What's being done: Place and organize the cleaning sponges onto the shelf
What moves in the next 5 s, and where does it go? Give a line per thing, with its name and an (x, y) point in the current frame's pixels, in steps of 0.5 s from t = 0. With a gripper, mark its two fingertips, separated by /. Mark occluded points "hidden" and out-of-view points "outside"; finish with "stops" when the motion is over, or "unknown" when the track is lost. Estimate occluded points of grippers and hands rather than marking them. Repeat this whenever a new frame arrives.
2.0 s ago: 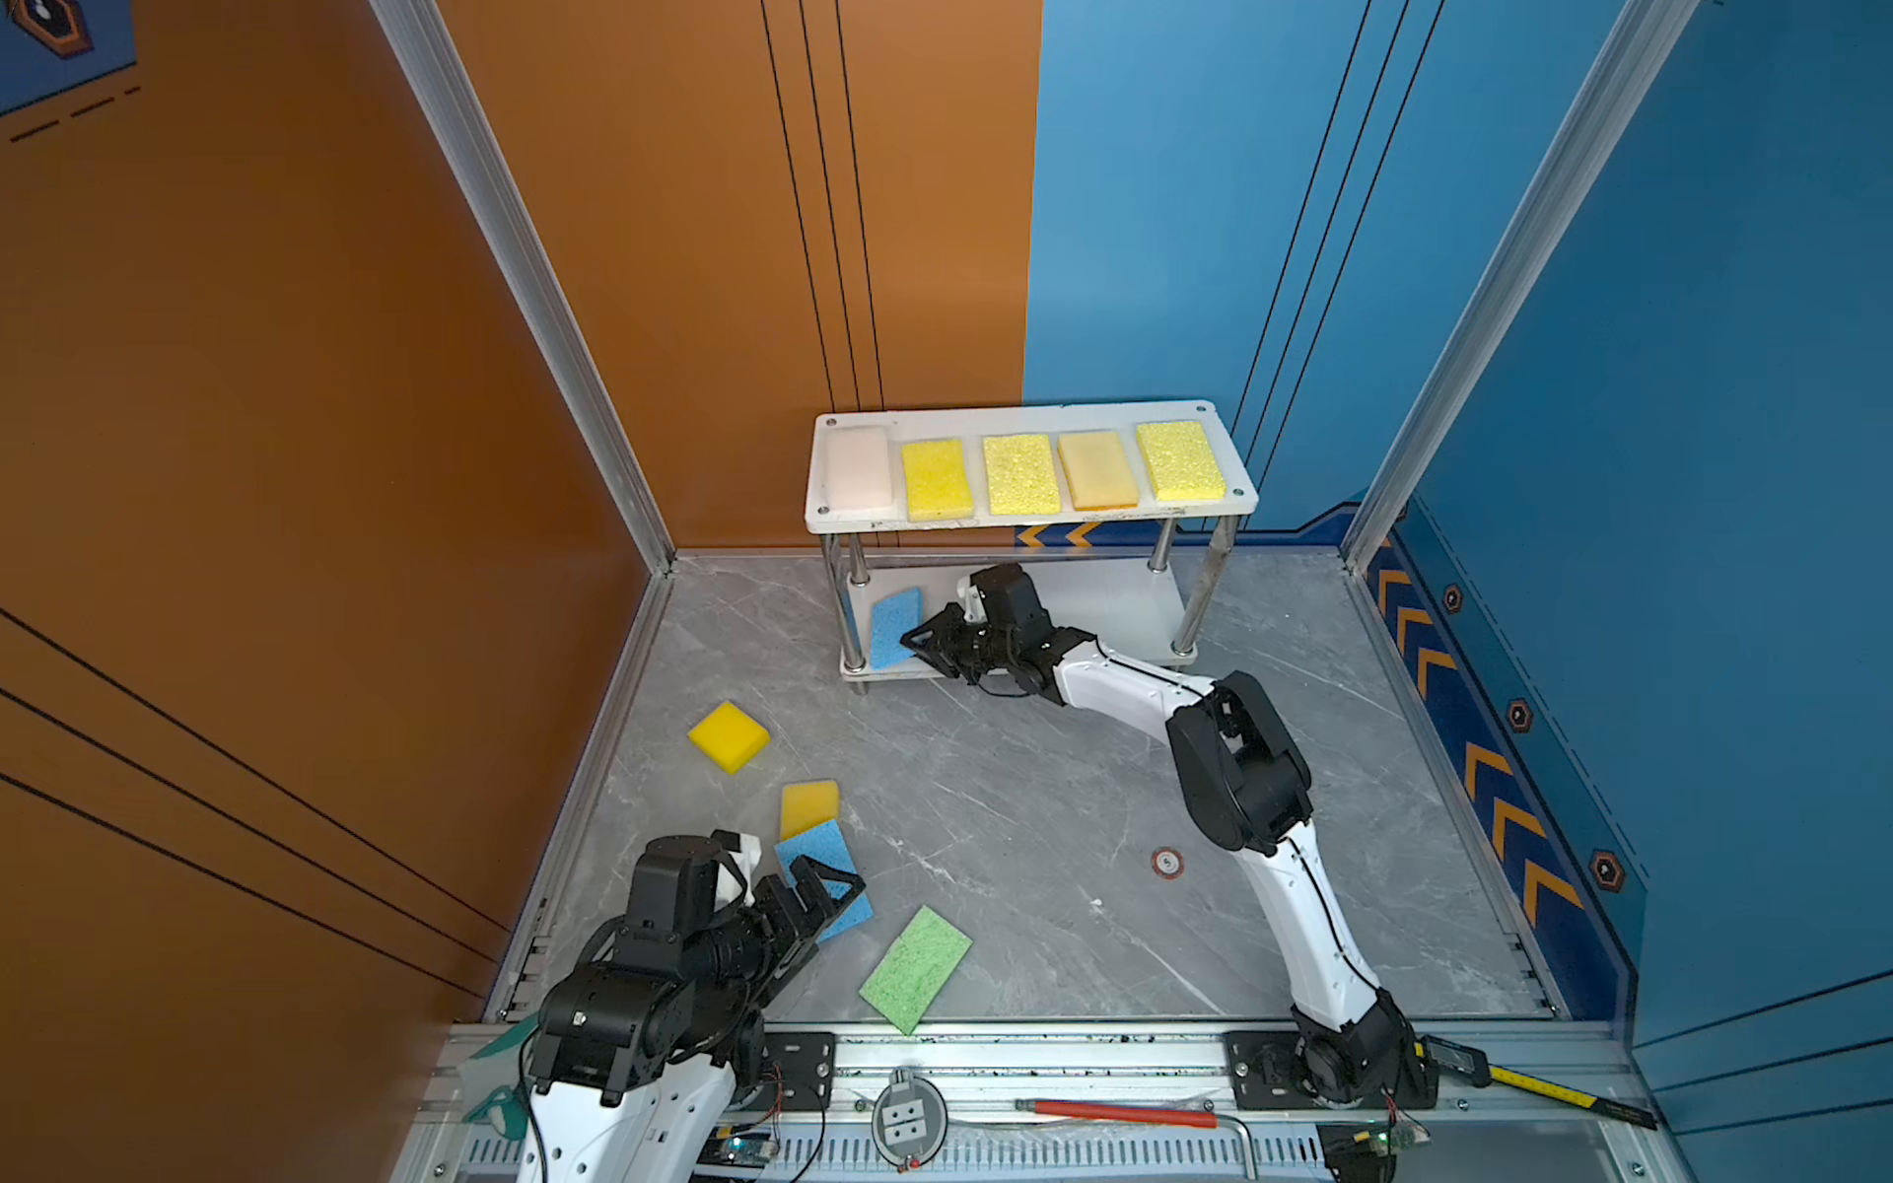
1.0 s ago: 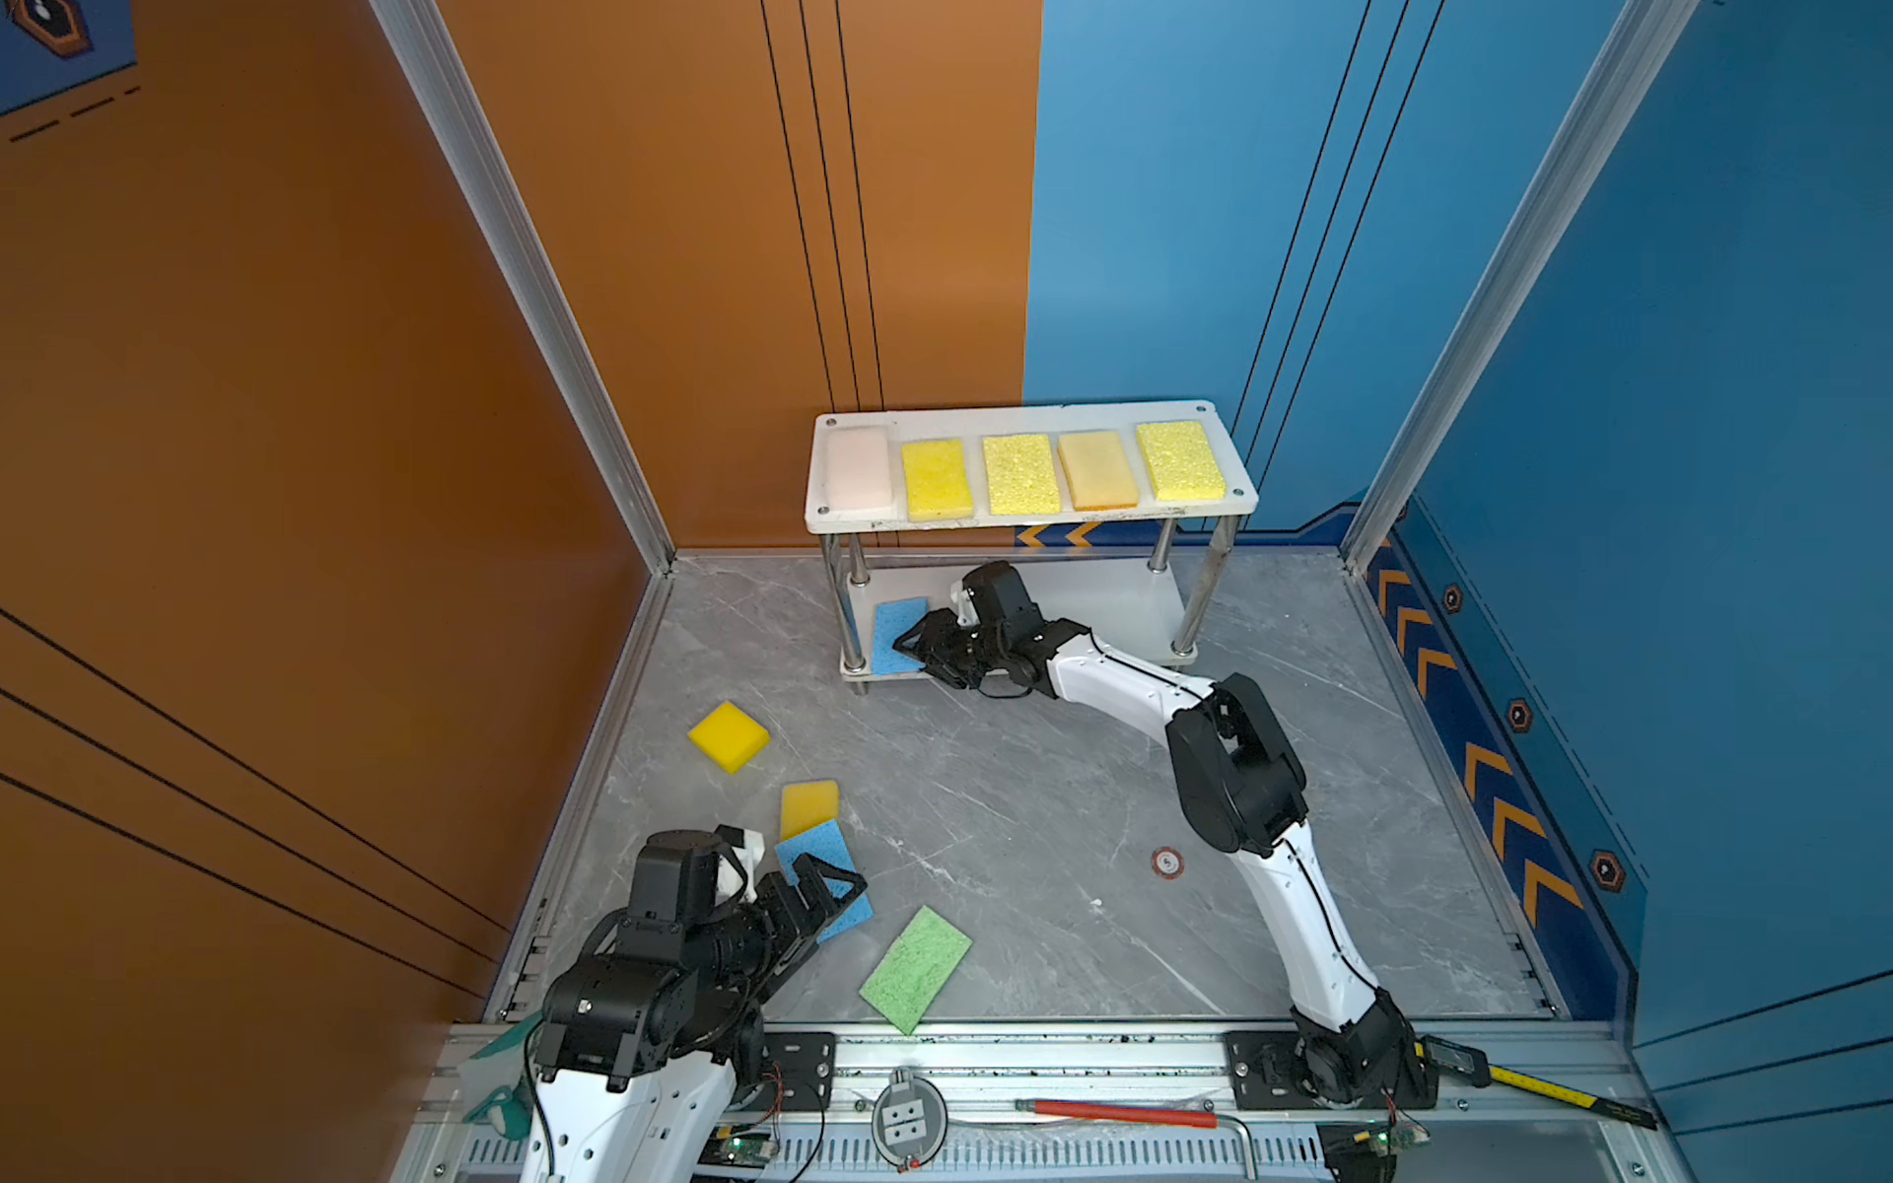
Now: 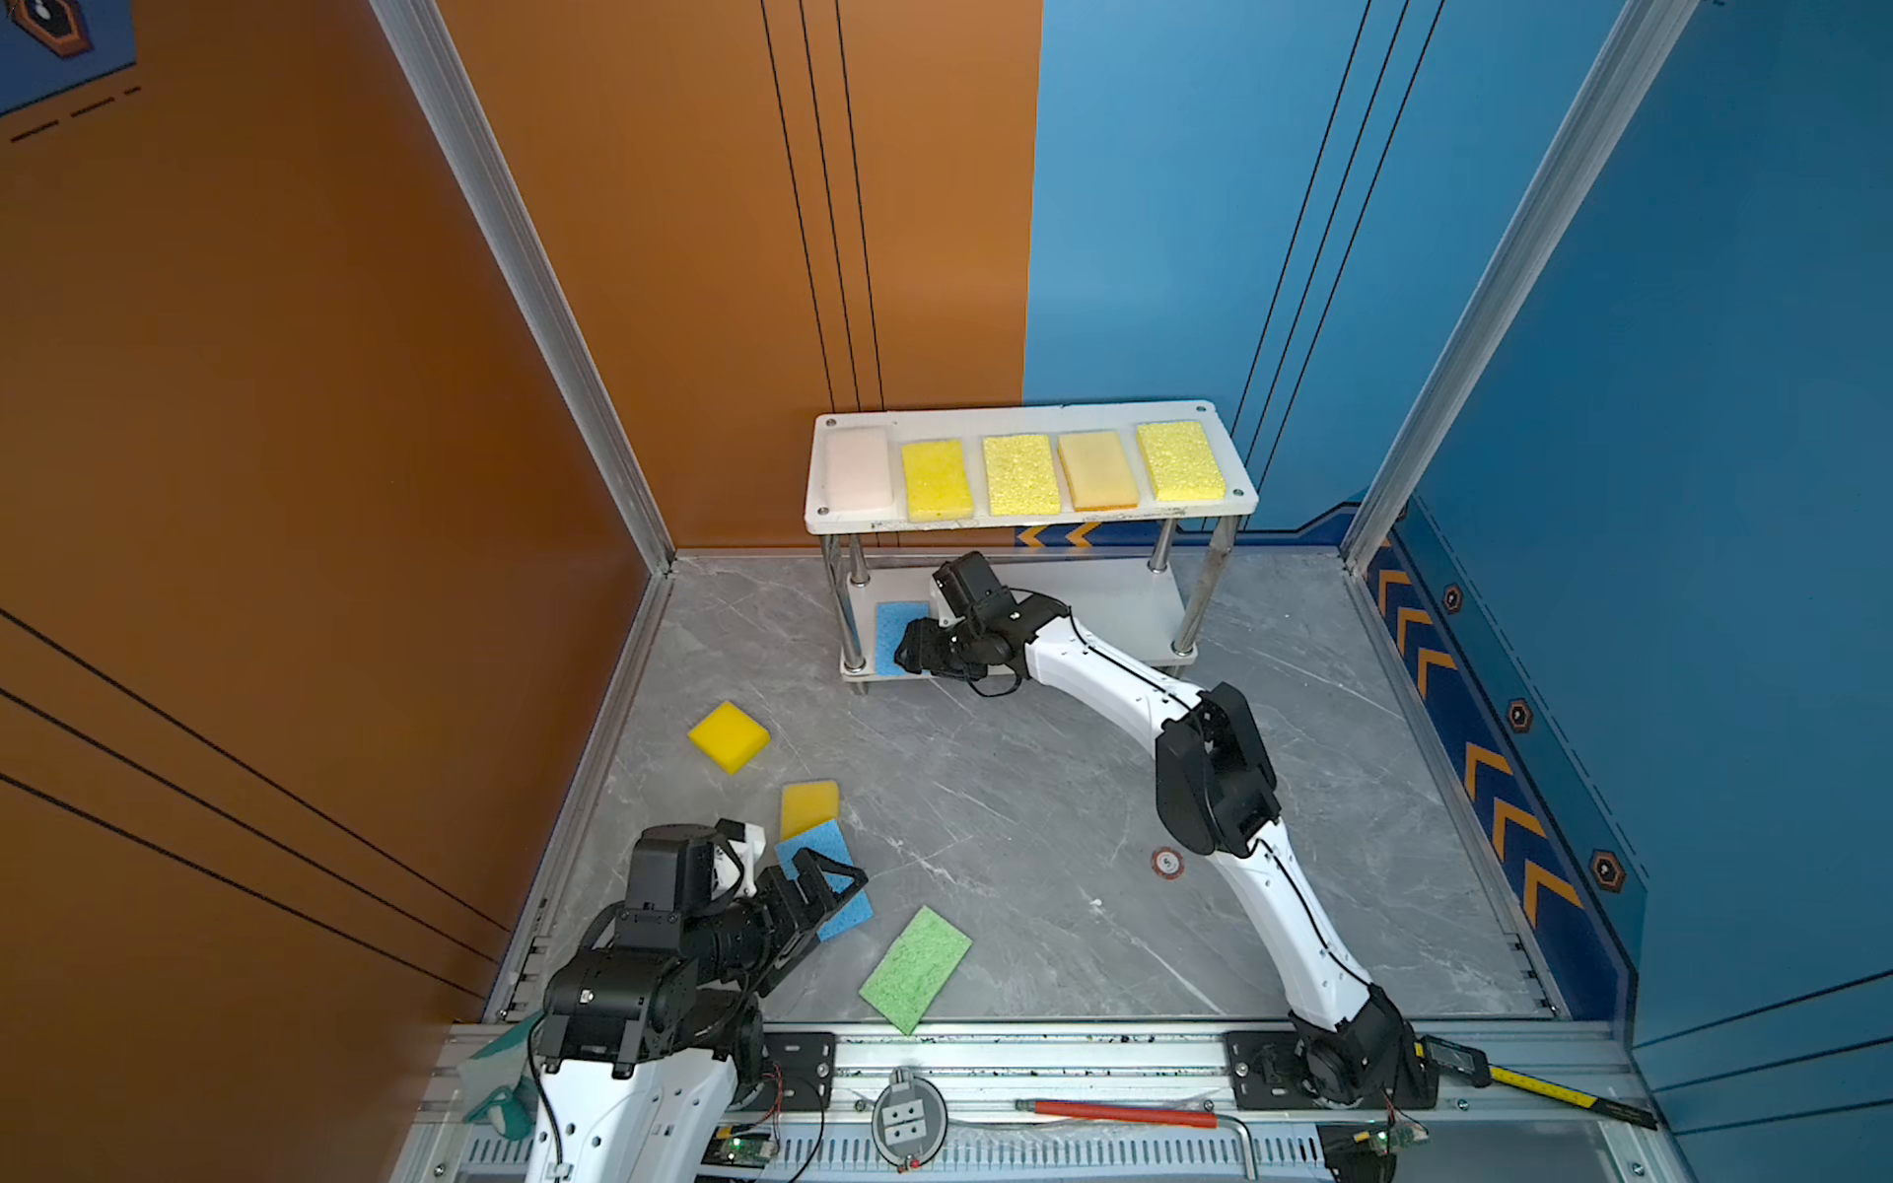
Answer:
green sponge: (914, 970) (914, 970) (914, 970) (914, 970) (914, 970) (914, 970) (908, 962) (951, 901) (994, 840) (1002, 845) (1011, 850)
robot's left gripper: (819, 935)/(864, 877) (818, 933)/(863, 875) (816, 928)/(861, 871) (819, 930)/(863, 873) (824, 928)/(866, 873) (826, 932)/(865, 876) (827, 932)/(866, 875) (826, 932)/(866, 875) (830, 909)/(870, 854) stops
robot's right gripper: (897, 657)/(933, 663) (896, 670)/(935, 667) (949, 698)/(992, 696) (1004, 917)/(1051, 924) (933, 977)/(979, 981) (929, 981)/(970, 985) (926, 951)/(946, 954) (945, 913)/(947, 913) (1012, 821)/(1013, 821) (1026, 851)/(1054, 856) (1025, 866)/(1053, 871)

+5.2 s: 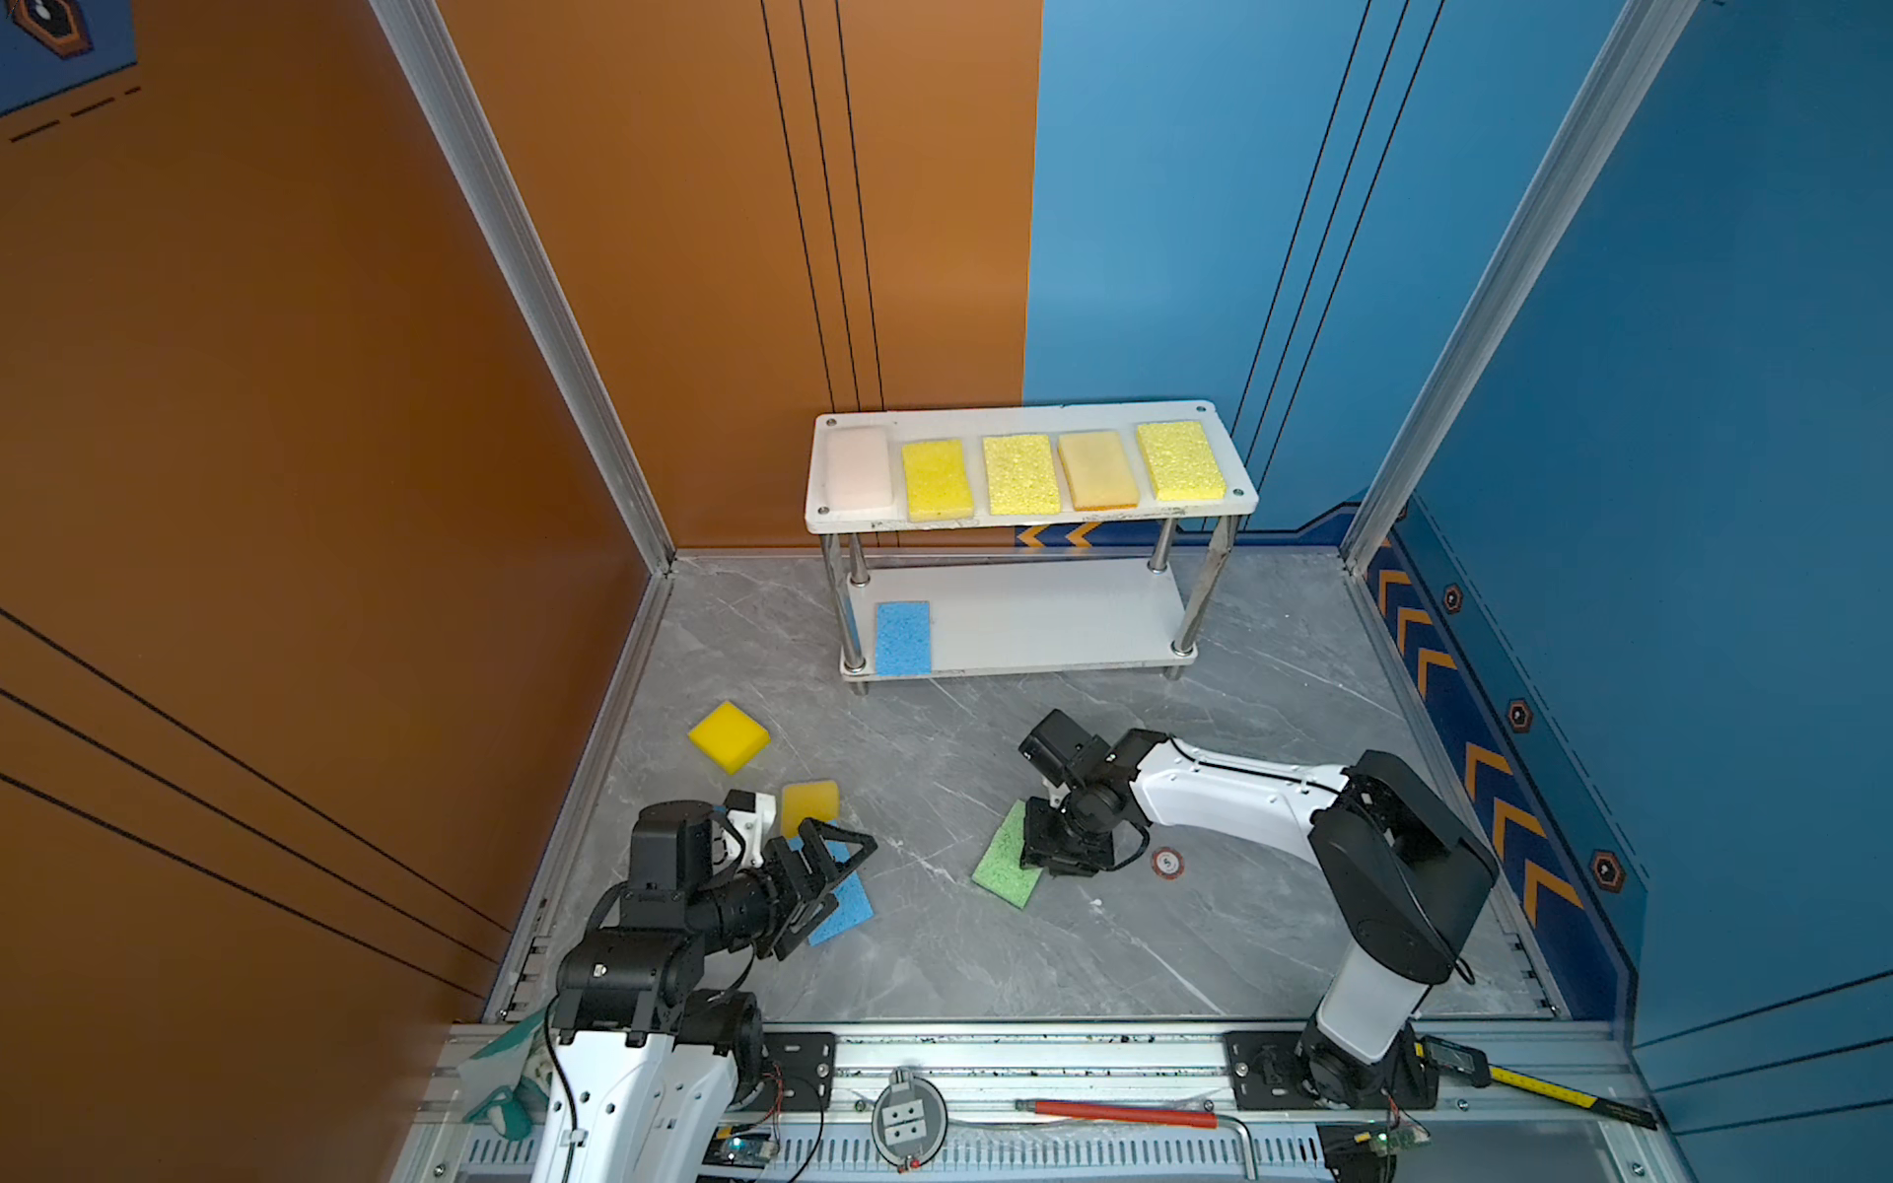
green sponge: (1014, 852) (1013, 856) (1001, 831) (971, 808) (914, 828) (897, 841) (890, 815) (885, 773) (880, 748) (877, 748) (891, 736)
robot's left gripper: (837, 898)/(874, 843) (836, 897)/(872, 843) (836, 892)/(872, 838) (856, 852)/(879, 803) (870, 838)/(891, 795) (879, 824)/(888, 808) (877, 812)/(880, 807) (870, 745)/(870, 741) (867, 729)/(866, 725) stops
robot's right gripper: (1023, 865)/(1051, 871) (1035, 866)/(1037, 866) (1032, 822)/(1034, 823) (993, 811)/(994, 811) (939, 828)/(941, 828) (921, 838)/(923, 838) (907, 835)/(940, 834) (929, 792)/(966, 803) (904, 773)/(929, 788) stops

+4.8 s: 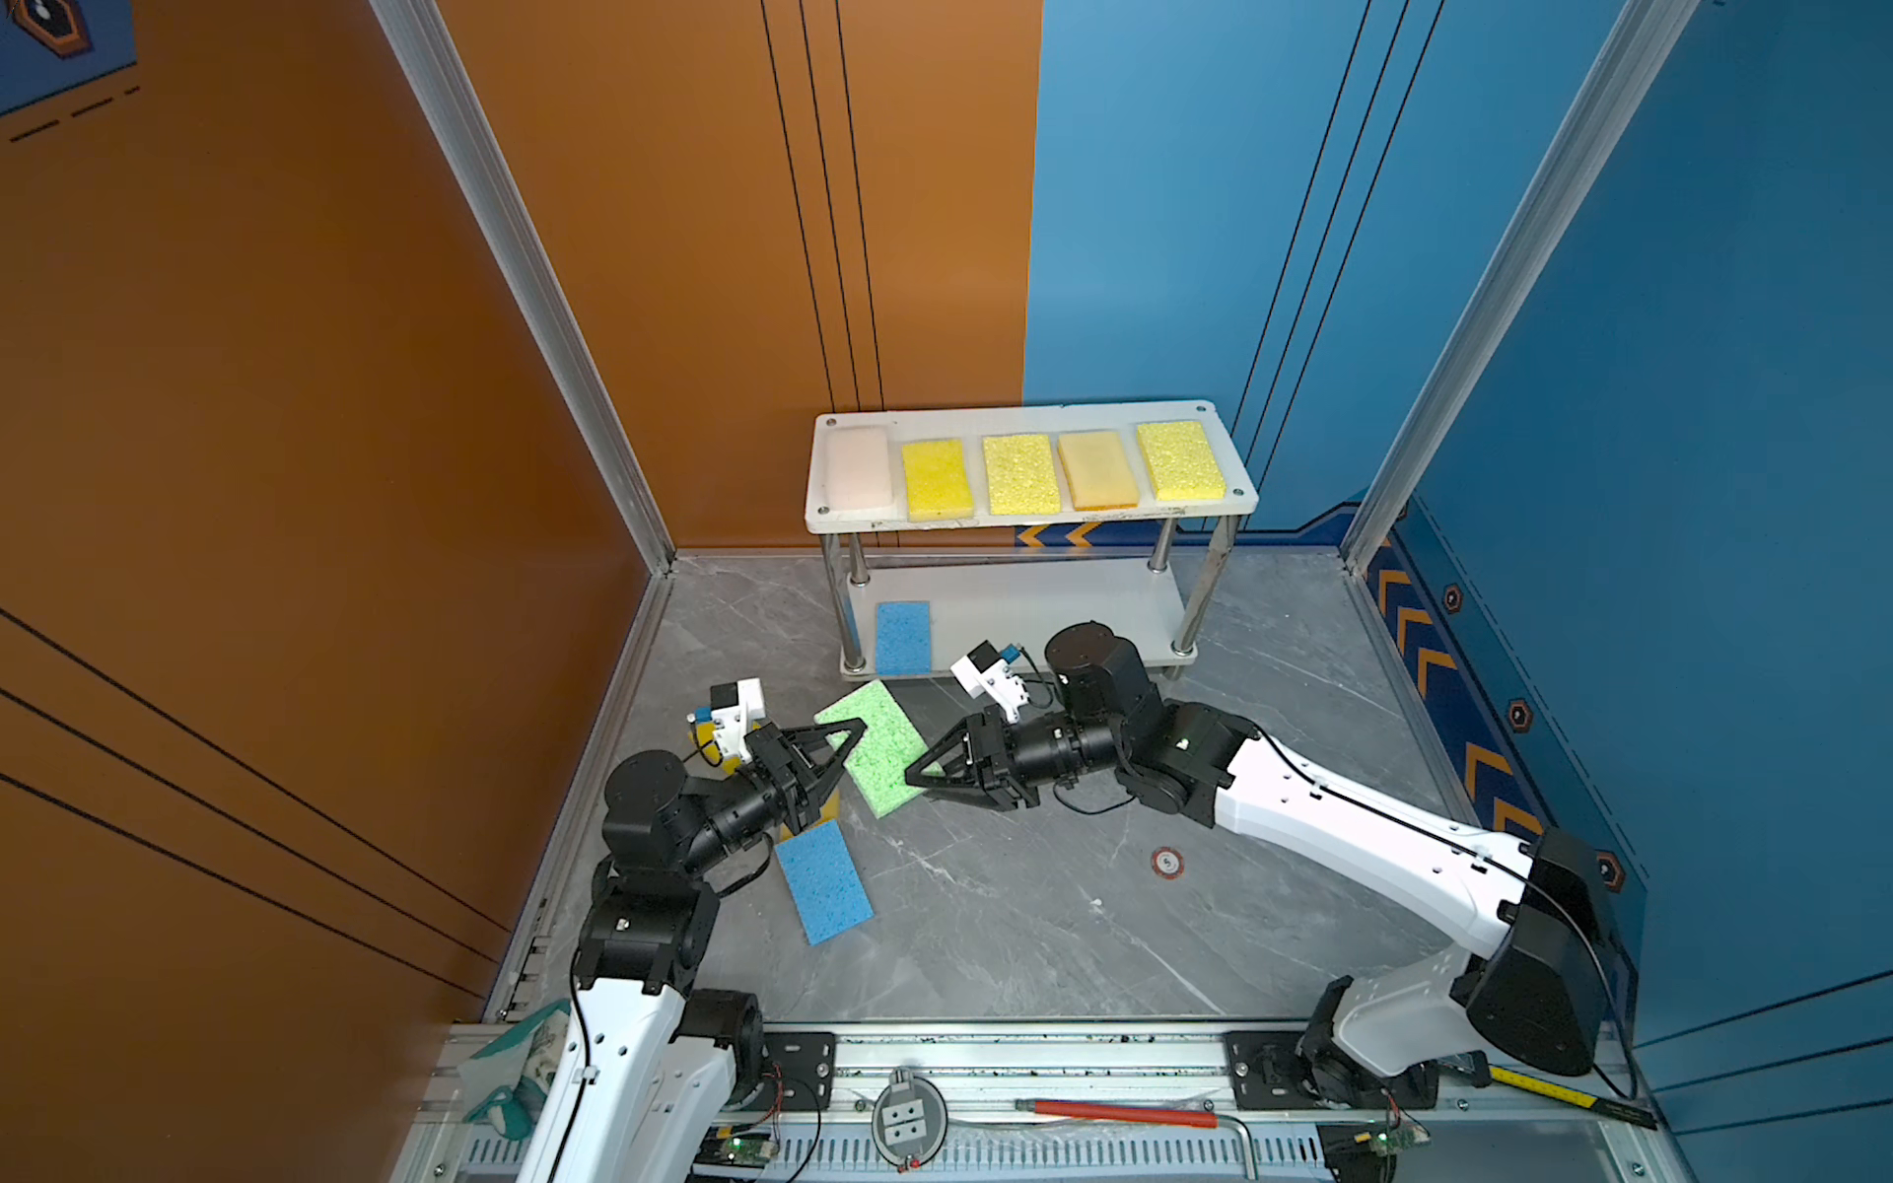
green sponge: (876, 748) (915, 716) (955, 685) (977, 657) (971, 636) stops
robot's left gripper: (864, 729)/(864, 725) (864, 742)/(863, 714) (839, 786)/(855, 732) (829, 813)/(847, 754) (827, 831)/(845, 771) stops
robot's right gripper: (908, 778)/(922, 789) (913, 779)/(916, 781) (983, 719)/(985, 722) (983, 679)/(985, 682) (984, 645)/(986, 647) (973, 646)/(975, 648) (967, 651)/(969, 653) (960, 642)/(974, 661) (961, 637)/(982, 662) (956, 644)/(987, 667) (950, 658)/(990, 670)

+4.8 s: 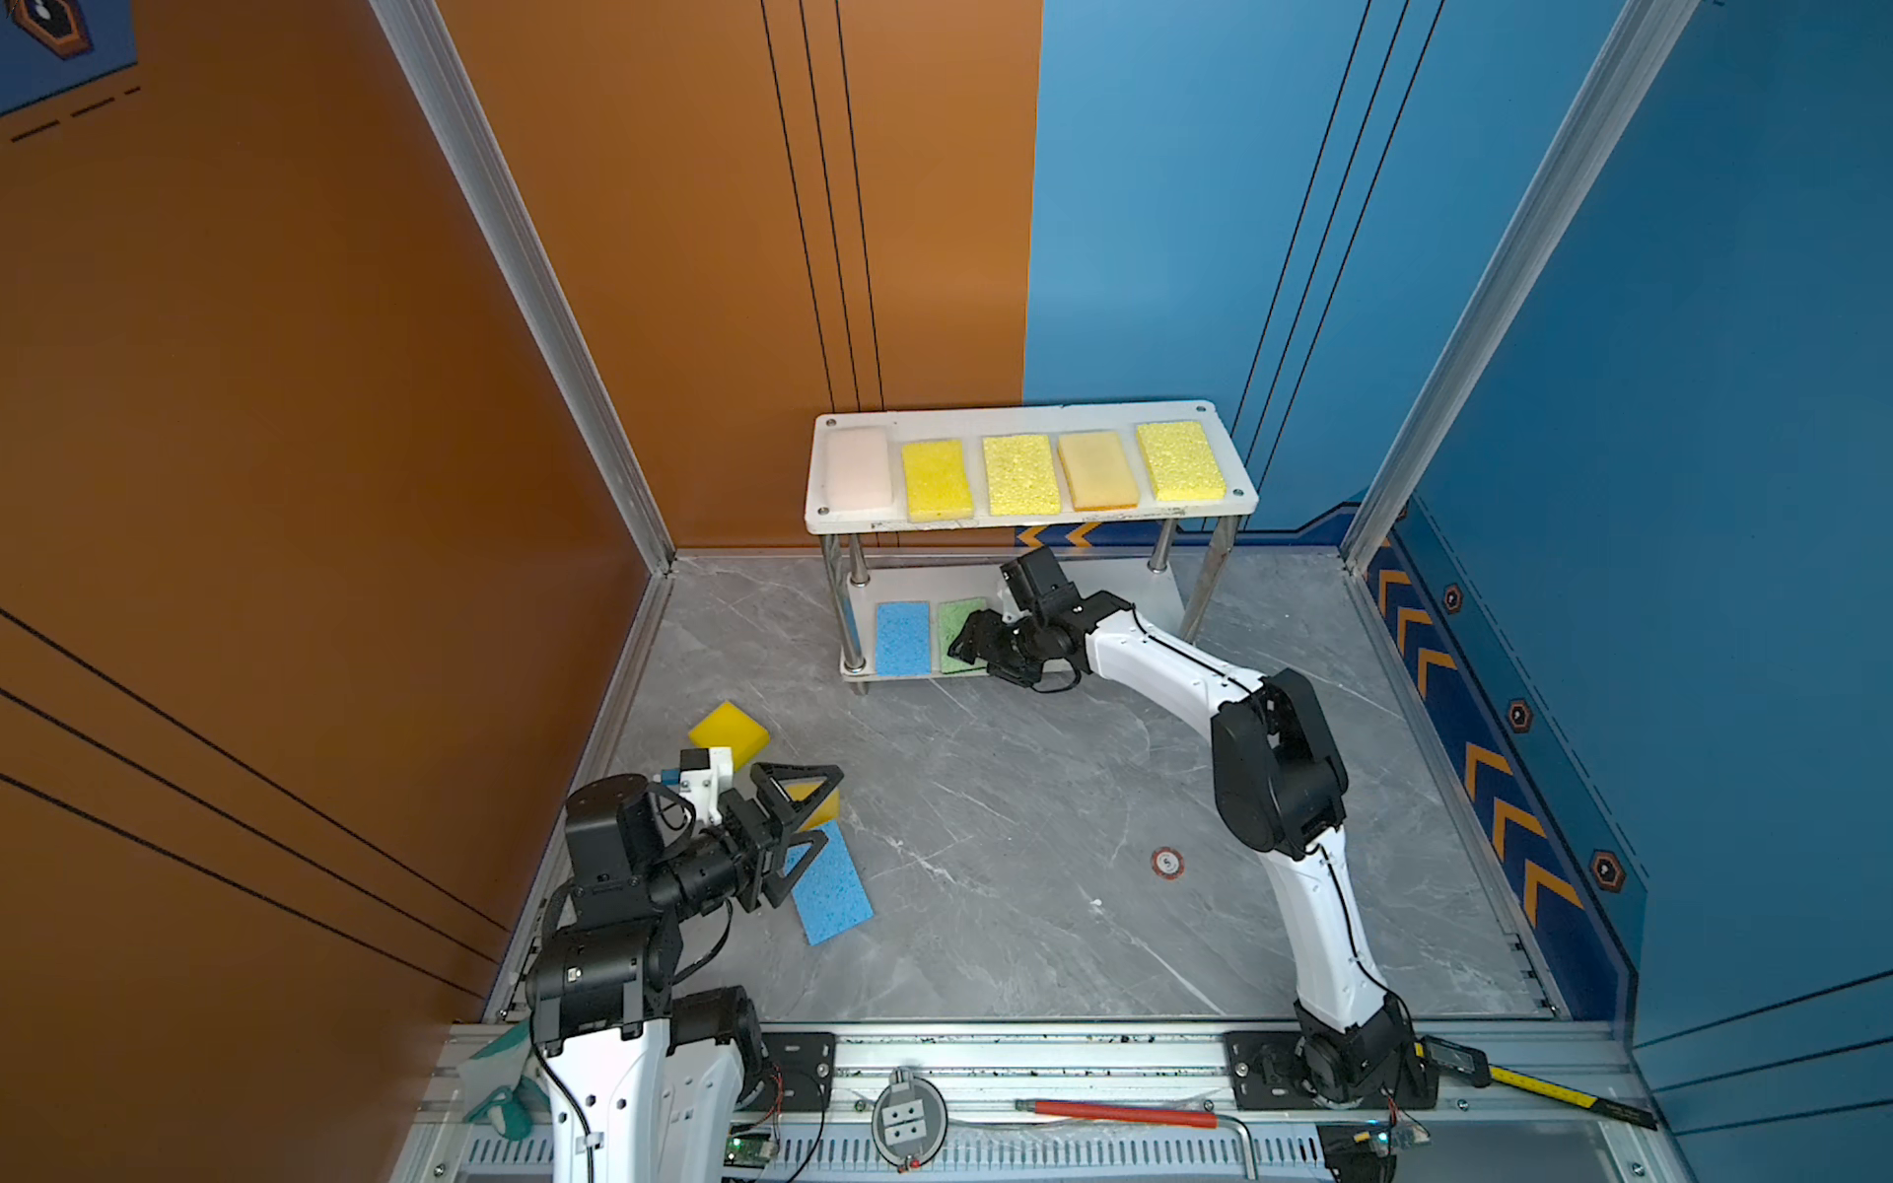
robot's left gripper: (824, 833)/(839, 772) (823, 831)/(838, 771) (824, 834)/(839, 774) (826, 835)/(840, 775) (826, 835)/(840, 774) (826, 835)/(840, 775) (827, 847)/(842, 791) (828, 862)/(843, 804) stops
robot's right gripper: (951, 651)/(988, 668) (958, 667)/(1000, 675) (960, 680)/(1000, 686) (957, 684)/(974, 688) (953, 678)/(969, 682) (947, 720)/(972, 724) (911, 864)/(951, 857) (871, 907)/(916, 892) (838, 900)/(880, 885) (837, 892)/(870, 880) (848, 888)/(860, 883)

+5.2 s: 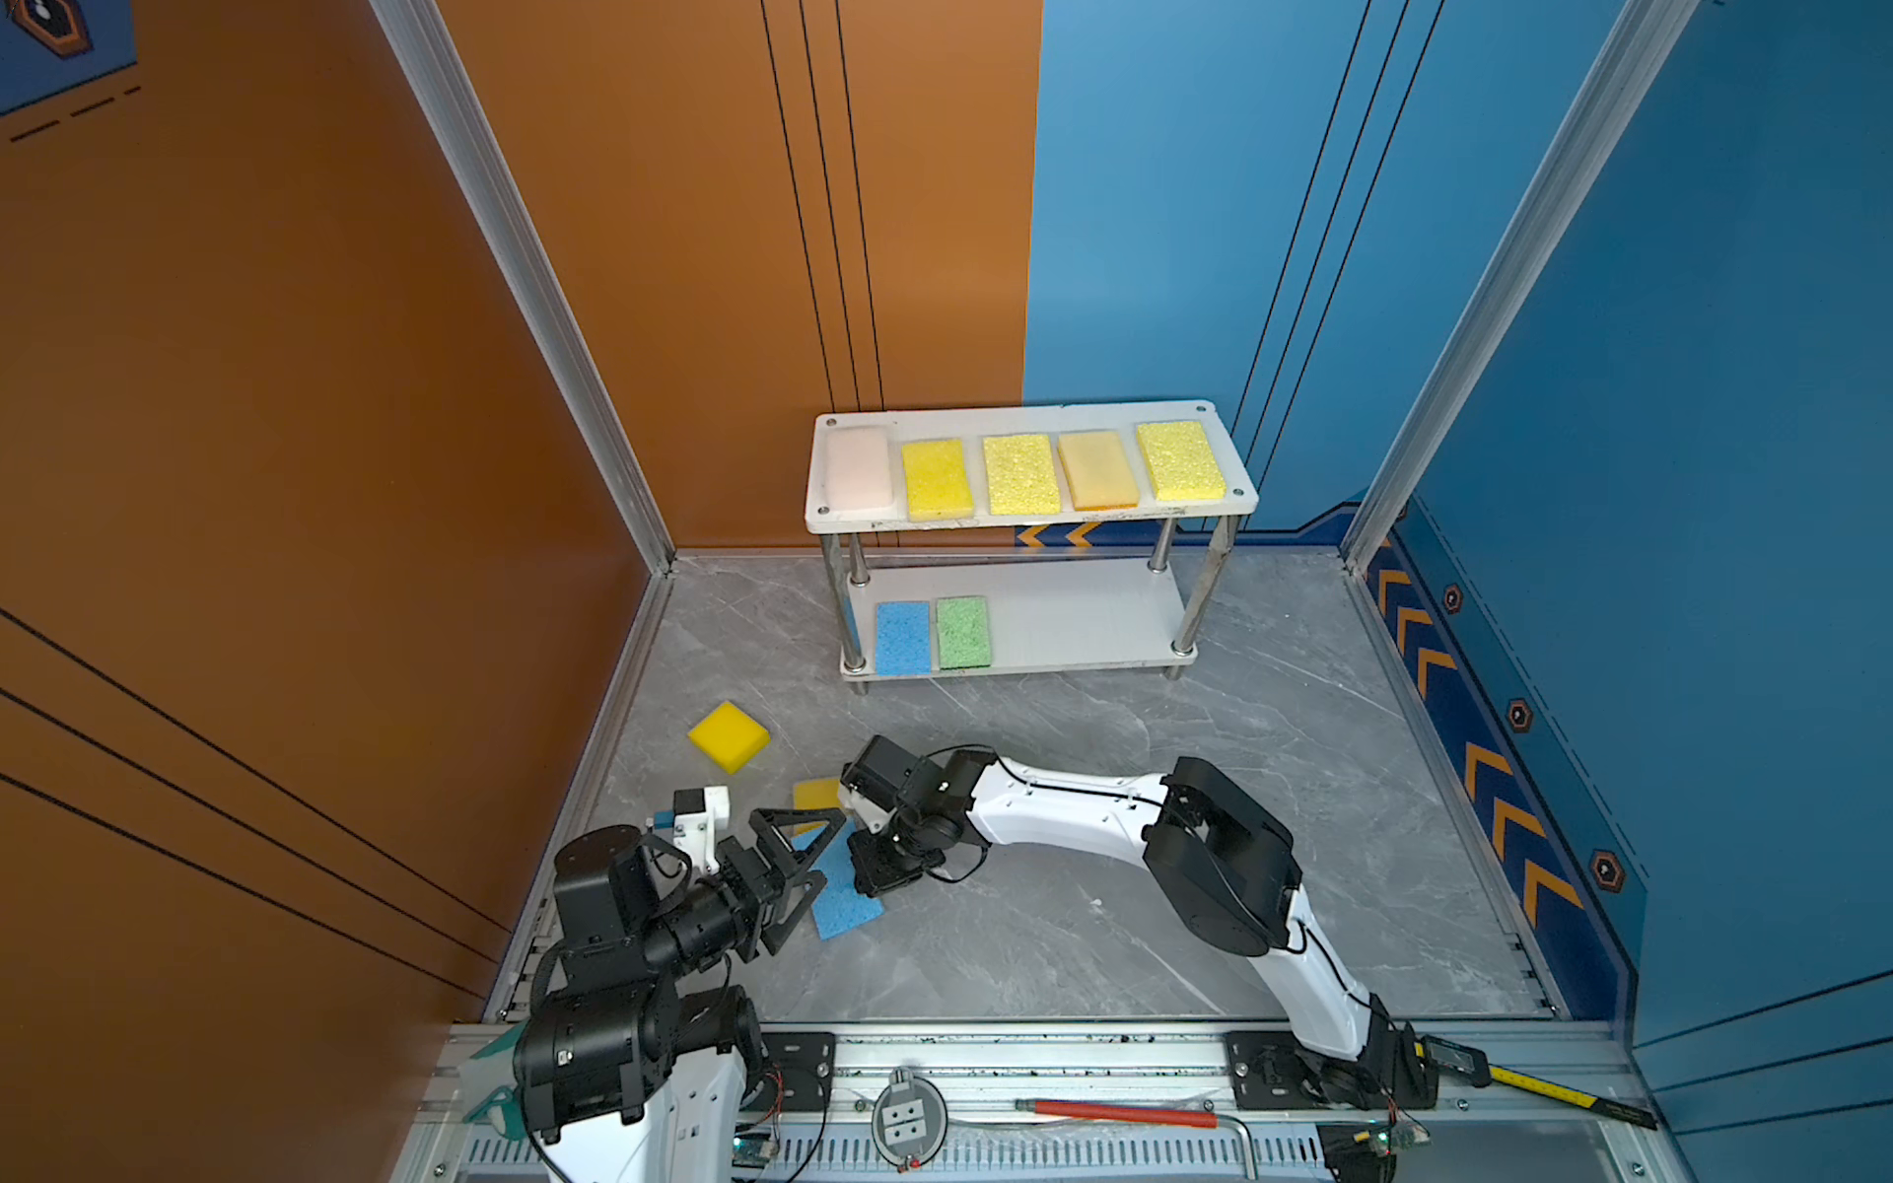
blue sponge: (837, 881) (896, 840) (979, 784) (933, 825) (888, 867) (876, 881) (872, 875) (858, 807) (861, 807) (858, 807) (887, 775)
robot's left gripper: (823, 874)/(841, 815) (823, 874)/(841, 816) (826, 879)/(844, 819) (841, 863)/(853, 806) (845, 850)/(854, 801) (847, 832)/(850, 812) (846, 820)/(847, 816) (827, 761)/(826, 757) (825, 762)/(824, 758) (824, 762)/(824, 758) (826, 798)/(825, 743)
robot's right gripper: (859, 886)/(864, 884) (917, 854)/(920, 853) (998, 805)/(1000, 805) (968, 820)/(971, 820) (911, 879)/(914, 879) (899, 891)/(902, 891) (885, 883)/(913, 885) (878, 844)/(903, 859) (882, 836)/(899, 847) (892, 837)/(898, 840) (918, 806)/(922, 808)

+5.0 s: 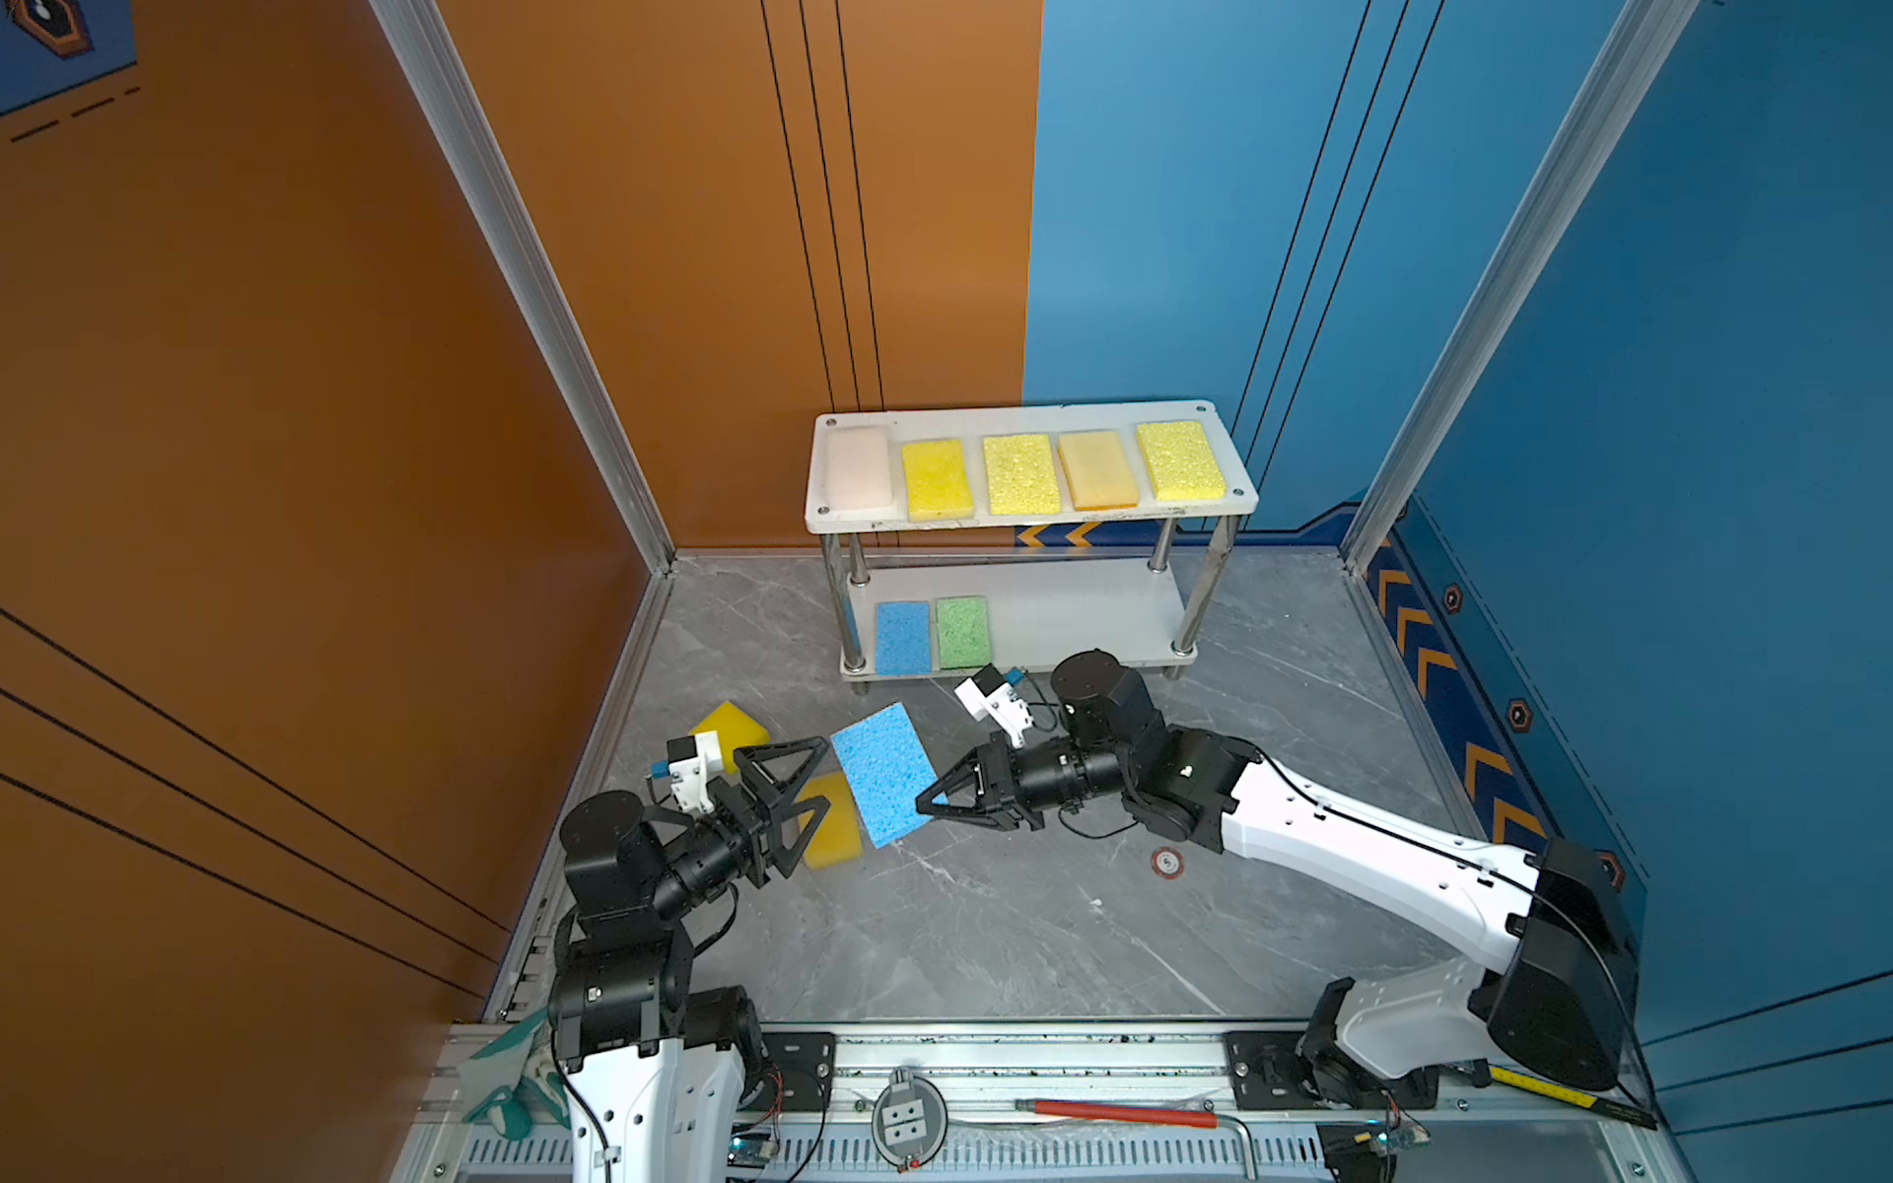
blue sponge: (887, 775) (953, 751) (1018, 728) (1048, 704) (1053, 679) (1059, 654) (1041, 632) stops
robot's left gripper: (826, 798)/(825, 743) (825, 828)/(833, 769) (830, 864)/(843, 803) (832, 870)/(846, 807) stops
robot's right gripper: (918, 806)/(922, 808) (1000, 762)/(1004, 764) (1045, 756)/(1050, 758) (1071, 734)/(1075, 736) (1091, 712)/(1096, 714) (1065, 678)/(1069, 680) (1046, 655)/(1049, 657) (1046, 643)/(1050, 646) (1039, 650)/(1043, 653) (1032, 637)/(1055, 654) (1030, 645)/(1062, 656)

